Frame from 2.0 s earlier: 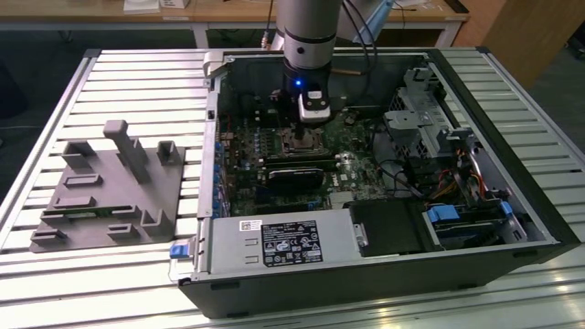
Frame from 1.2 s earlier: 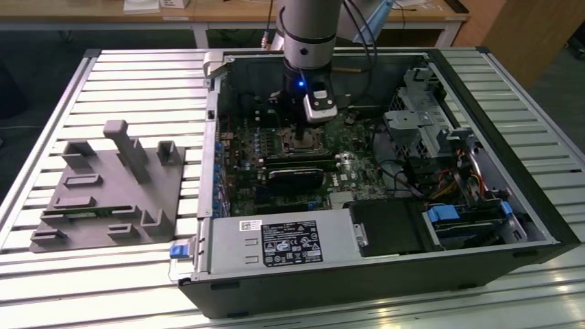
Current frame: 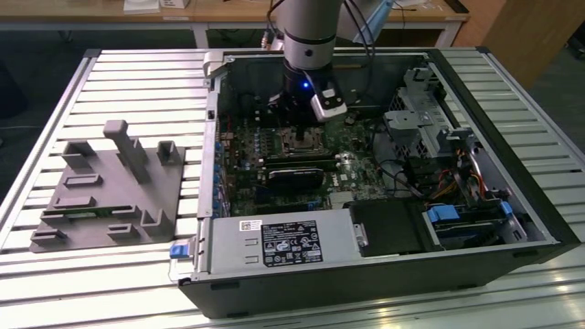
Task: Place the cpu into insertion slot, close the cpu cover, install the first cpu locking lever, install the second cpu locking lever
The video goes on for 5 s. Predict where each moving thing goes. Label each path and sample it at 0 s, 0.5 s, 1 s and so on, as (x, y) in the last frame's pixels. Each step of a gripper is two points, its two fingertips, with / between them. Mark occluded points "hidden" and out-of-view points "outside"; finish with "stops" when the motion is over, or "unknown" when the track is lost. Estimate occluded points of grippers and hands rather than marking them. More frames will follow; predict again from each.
gripper: (301, 142)/(301, 142) (301, 142)/(301, 142) (301, 142)/(301, 142) (303, 141)/(303, 141) (304, 142)/(304, 142) (302, 142)/(302, 142) (299, 142)/(299, 142) (297, 142)/(296, 142) (293, 143)/(293, 143) stops

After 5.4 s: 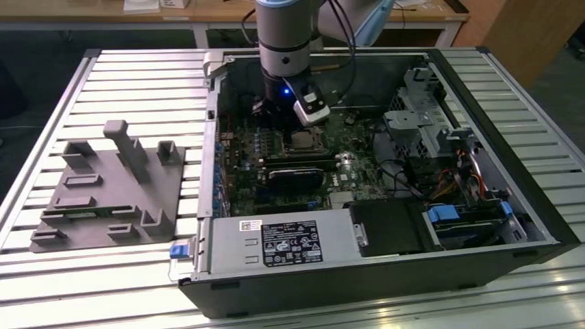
gripper: (289, 145)/(289, 145) (289, 145)/(289, 145) (289, 145)/(289, 145) (290, 144)/(290, 144) (293, 144)/(293, 144) (296, 144)/(295, 144) (298, 144)/(297, 144) stops

